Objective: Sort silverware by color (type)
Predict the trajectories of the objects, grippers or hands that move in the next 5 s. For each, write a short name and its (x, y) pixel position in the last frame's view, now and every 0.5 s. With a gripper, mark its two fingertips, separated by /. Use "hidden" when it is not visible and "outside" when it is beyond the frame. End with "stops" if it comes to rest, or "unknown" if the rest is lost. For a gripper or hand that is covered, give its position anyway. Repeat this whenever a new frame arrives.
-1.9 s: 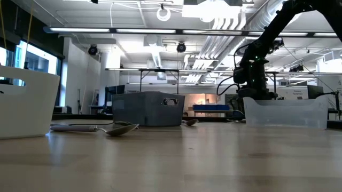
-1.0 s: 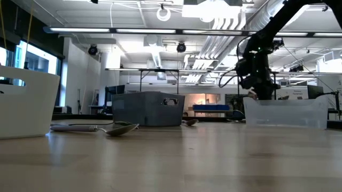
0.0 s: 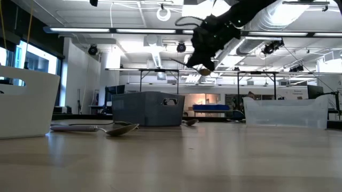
gold spoon with dark handle: (191, 67) (187, 62) (206, 29) (201, 8) (200, 7) (198, 7) (193, 10) (191, 13) (191, 13) (191, 15) (172, 18)
robot's right gripper: (185, 63)/(185, 63) (185, 61)/(185, 61) (196, 16)/(196, 16) outside outside outside outside outside (184, 0)/(184, 0) outside/(184, 1) outside/(196, 5)

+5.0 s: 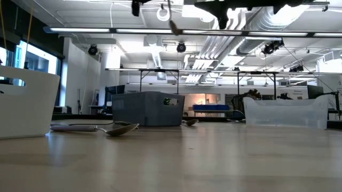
gold spoon with dark handle: (172, 18) (131, 14) (128, 13) (125, 12) (122, 12) (26, 14) hidden hidden hidden hidden hidden
robot's left gripper: outside outside outside outside outside outside (14, 71)/(13, 71) outside (0, 102)/outside (43, 33)/(28, 21) outside
robot's right gripper: outside/(196, 5) outside outside outside outside (211, 5)/(211, 5) (212, 8)/(212, 8) (212, 10)/(212, 10) (212, 13)/(212, 13) (212, 13)/(212, 13) outside

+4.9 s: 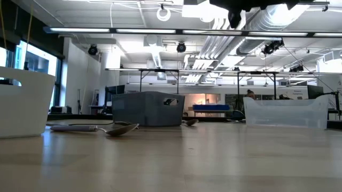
robot's left gripper: outside outside outside outside outside (143, 1)/(143, 1) (104, 57)/(104, 57) (74, 98)/(74, 98) (56, 104)/(56, 104) (33, 111)/(33, 111) (38, 114)/(38, 114)
robot's right gripper: (210, 1)/(210, 1) outside outside outside outside outside outside (210, 4)/(210, 4) (211, 8)/(211, 8) stops

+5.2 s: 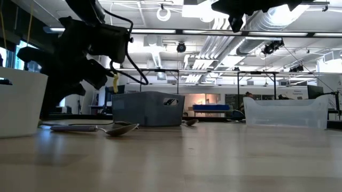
gold spoon: (60, 125) (60, 125) (59, 124) (59, 124) (59, 124) (59, 124) (60, 122) (64, 116) (68, 110) (86, 87) (114, 51)
robot's left gripper: (46, 118)/(46, 118) (60, 124)/(60, 124) (64, 113)/(64, 113) (64, 115)/(63, 115) (68, 119)/(63, 120) (67, 126)/(62, 127) (69, 126)/(67, 127) (67, 127)/(67, 127) (78, 115)/(78, 115) (107, 66)/(107, 66) outside
robot's right gripper: (212, 10)/(212, 10) (212, 10)/(212, 10) (212, 11)/(212, 11) (207, 27)/(207, 28) (209, 19)/(209, 19) (211, 15)/(211, 15) (211, 15)/(211, 15) (211, 15)/(211, 15) (211, 15)/(211, 15) (211, 14)/(211, 14) outside

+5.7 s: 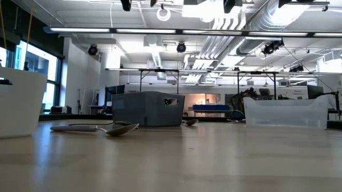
robot's left gripper: outside outside outside outside (1, 45)/(1, 45) outside outside outside outside outside outside

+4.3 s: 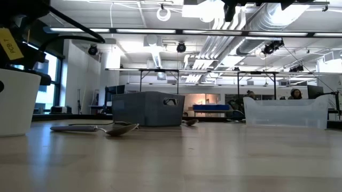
robot's left gripper: outside outside (38, 41)/(21, 33) outside (145, 2)/(145, 2) outside outside outside (143, 5)/(143, 5) (143, 16)/(143, 16) (143, 16)/(143, 16)
robot's right gripper: outside outside outside outside outside outside outside outside (208, 35)/(208, 35) (231, 86)/(232, 87) (238, 114)/(243, 114)

